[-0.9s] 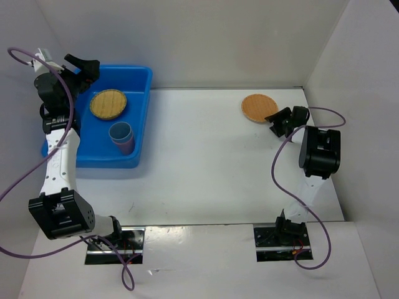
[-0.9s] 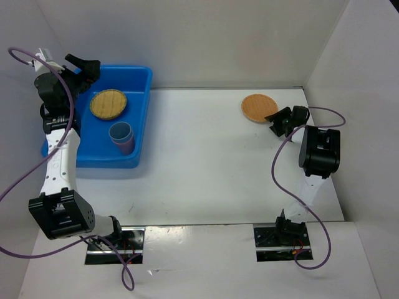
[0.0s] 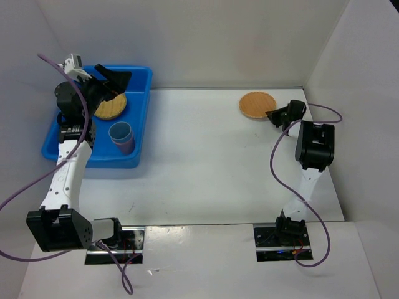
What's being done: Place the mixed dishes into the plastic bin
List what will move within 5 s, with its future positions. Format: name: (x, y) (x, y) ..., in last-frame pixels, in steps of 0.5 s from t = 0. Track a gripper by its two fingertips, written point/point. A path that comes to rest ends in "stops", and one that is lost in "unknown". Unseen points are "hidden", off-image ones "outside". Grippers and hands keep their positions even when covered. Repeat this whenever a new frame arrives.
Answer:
orange woven plate: (257, 105) (235, 104) (219, 103) (210, 107) (203, 107) (172, 95) (117, 75) (102, 94) (105, 102) stops
robot's left gripper: (116, 79)/(130, 72) (172, 99)/(180, 96) (190, 118)/(197, 113) (196, 112)/(201, 109) (199, 109)/(199, 109) (168, 89)/(168, 89) (110, 79)/(110, 79) (98, 100)/(98, 100) (102, 109)/(102, 109) (99, 116)/(105, 100) (81, 102)/(95, 88)
robot's right gripper: (267, 114)/(267, 114) (249, 116)/(249, 116) (235, 101)/(235, 102) (224, 108)/(225, 108) (220, 107)/(225, 111) (231, 96)/(241, 104) (241, 98)/(255, 107) (245, 105)/(259, 114) (242, 110)/(257, 119) (239, 111)/(254, 120) (237, 108)/(252, 116)

